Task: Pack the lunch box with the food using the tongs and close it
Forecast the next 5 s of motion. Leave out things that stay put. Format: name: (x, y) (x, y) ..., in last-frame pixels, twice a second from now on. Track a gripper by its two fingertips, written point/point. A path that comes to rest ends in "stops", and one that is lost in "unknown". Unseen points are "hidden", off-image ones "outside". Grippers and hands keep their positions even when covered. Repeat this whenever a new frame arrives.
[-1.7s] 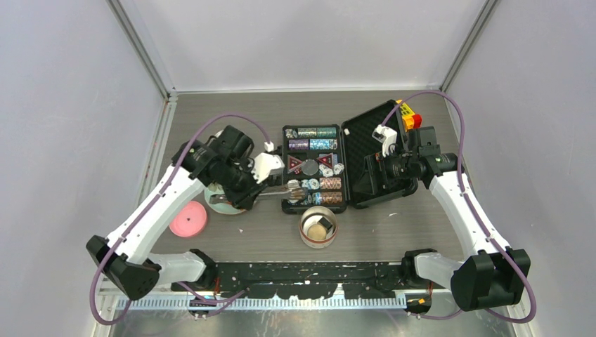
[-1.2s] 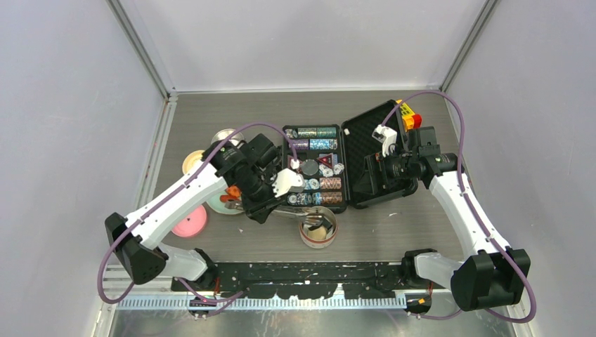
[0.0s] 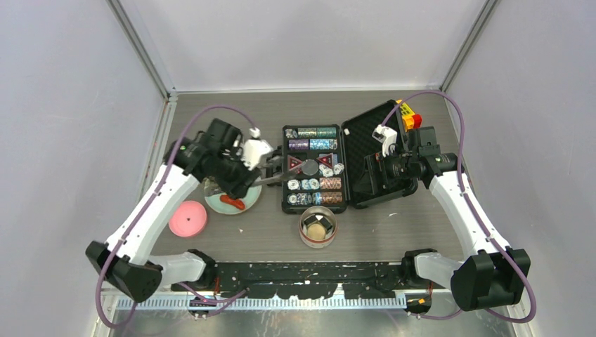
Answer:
metal tongs: (258, 179) (210, 182) (208, 197) (208, 201) (208, 199) (209, 196) (209, 183) (209, 169) (209, 147) stops
red sausage: (233, 202) (233, 202) (233, 202) (233, 202) (234, 201) (236, 196) (236, 179) (236, 163) (230, 143) stops
robot's left gripper: (238, 184)/(246, 195) (192, 191)/(202, 200) (183, 201)/(187, 214) (179, 192)/(183, 207) (182, 196)/(184, 207) (185, 200)/(187, 209) (191, 200)/(193, 207) (188, 176)/(191, 184) (190, 148)/(195, 154) stops

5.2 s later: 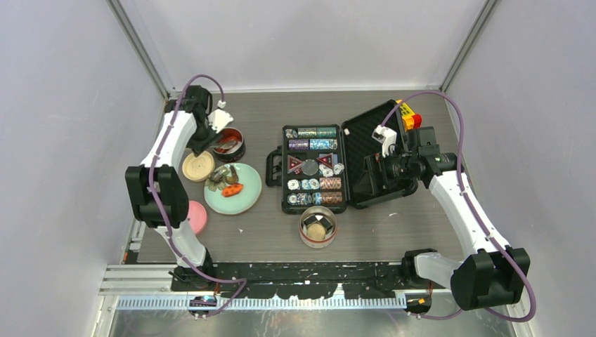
metal tongs: (208, 146) (204, 162) (203, 179) (206, 191) (208, 193) (210, 194) (209, 184) (206, 159) (205, 146) stops
orange fried food piece: (233, 190) (233, 190) (233, 189) (233, 188) (235, 188) (235, 188) (234, 178) (233, 151) stops
robot's left gripper: (189, 146)/(198, 155) (173, 142)/(184, 151) (185, 185)/(193, 196) (184, 192)/(192, 203) (184, 193)/(191, 202) (190, 195)/(195, 204) (190, 189)/(194, 196) (187, 158)/(192, 164) (191, 152)/(196, 157) (192, 153)/(199, 159) (186, 151)/(195, 158)

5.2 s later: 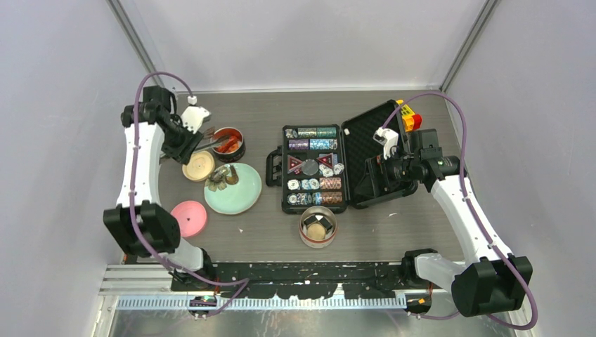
metal tongs: (197, 146) (203, 167) (208, 176) (212, 177) (217, 178) (215, 166) (208, 144) (209, 145) (204, 143) (216, 174) (224, 185)
dark brown food piece: (233, 175) (233, 175) (234, 175) (236, 175) (238, 176) (234, 163) (227, 139) stops
robot's left gripper: (178, 154)/(189, 162) (186, 182)/(197, 188) (198, 180)/(208, 187) (202, 184)/(210, 190) (208, 189)/(212, 192) (208, 176)/(212, 179) (200, 152)/(204, 155) (200, 154)/(206, 157) (193, 154)/(201, 158) (204, 187)/(212, 191) (212, 195)/(221, 200)

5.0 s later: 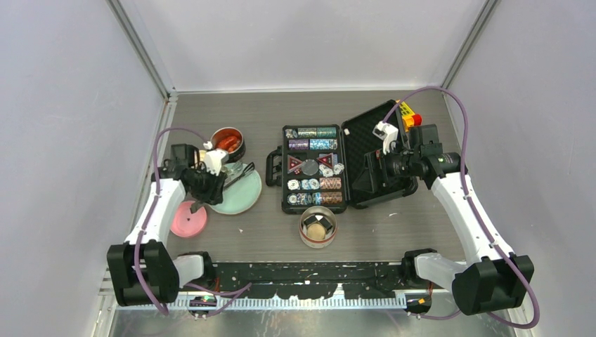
metal tongs: (224, 186) (228, 192) (225, 197) stops
pink round lid: (187, 219) (187, 219) (187, 219) (187, 219) (187, 219) (187, 219) (184, 218) (174, 214) (177, 202) (223, 190) (254, 197)
robot's left gripper: (213, 196)/(222, 200) (212, 201)/(224, 207) (209, 204)/(225, 214) (196, 189)/(219, 201) (160, 214)/(181, 216) (161, 222)/(173, 222) (164, 222)/(169, 222) (155, 213)/(156, 213) (152, 200)/(153, 200) (205, 170)/(206, 170) (245, 184)/(246, 185)
robot's right gripper: (354, 186)/(370, 176) (353, 186)/(369, 177) (353, 186)/(369, 177) (353, 186)/(369, 177) (350, 183)/(366, 173) (347, 182)/(362, 172) (347, 183)/(363, 172) (347, 183)/(363, 171) (346, 182)/(362, 171) (342, 165)/(356, 141) (342, 188)/(341, 151)

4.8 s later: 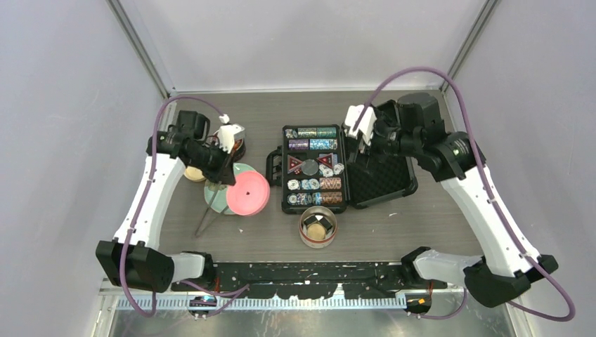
pink round lid: (248, 193) (265, 205) (273, 211) (273, 207) (290, 149) (287, 137) (278, 141) (273, 136) (273, 133) (272, 131) (266, 129)
robot's left gripper: (234, 181)/(235, 182) (259, 194)/(260, 194) (267, 201)/(268, 202) (260, 190)/(270, 201) (241, 152)/(257, 161) (233, 141)/(251, 147) (246, 142)/(256, 144) (252, 144)/(258, 143) (255, 141)/(257, 140) (255, 137)/(257, 136) (249, 135)/(251, 134)
robot's right gripper: (348, 161)/(357, 128) (319, 216)/(305, 188) (296, 216)/(284, 203) (292, 207)/(289, 200) (310, 137)/(312, 131) (302, 144)/(305, 142) (289, 144)/(291, 145) (287, 141)/(288, 141) (286, 139)/(287, 140) (286, 137)/(287, 138) (283, 143)/(286, 145)

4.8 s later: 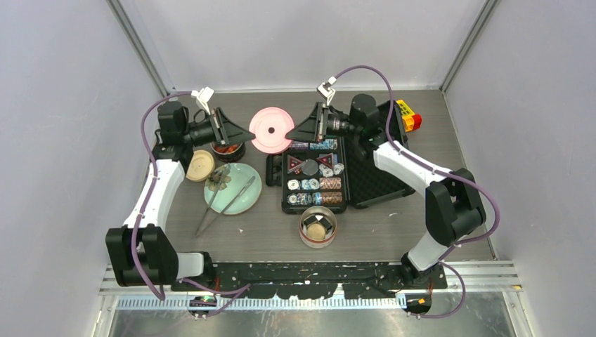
pink round lid: (272, 130) (256, 127) (243, 130) (232, 135) (225, 139) stops
robot's left gripper: (253, 136)/(255, 135) (238, 132)/(239, 130) (212, 140)/(213, 136) (210, 145)/(211, 142) (210, 147)/(212, 143) (207, 151)/(211, 144) (198, 133)/(206, 130) (211, 142)/(221, 143) (212, 146)/(224, 148) (214, 140)/(228, 143) (191, 145)/(205, 145)
robot's right gripper: (285, 137)/(286, 138) (283, 146)/(294, 149) (292, 159)/(305, 157) (304, 177)/(316, 168) (305, 178)/(317, 169) (305, 178)/(317, 170) (305, 178)/(317, 170) (305, 180)/(317, 171) (306, 180)/(318, 171) stops

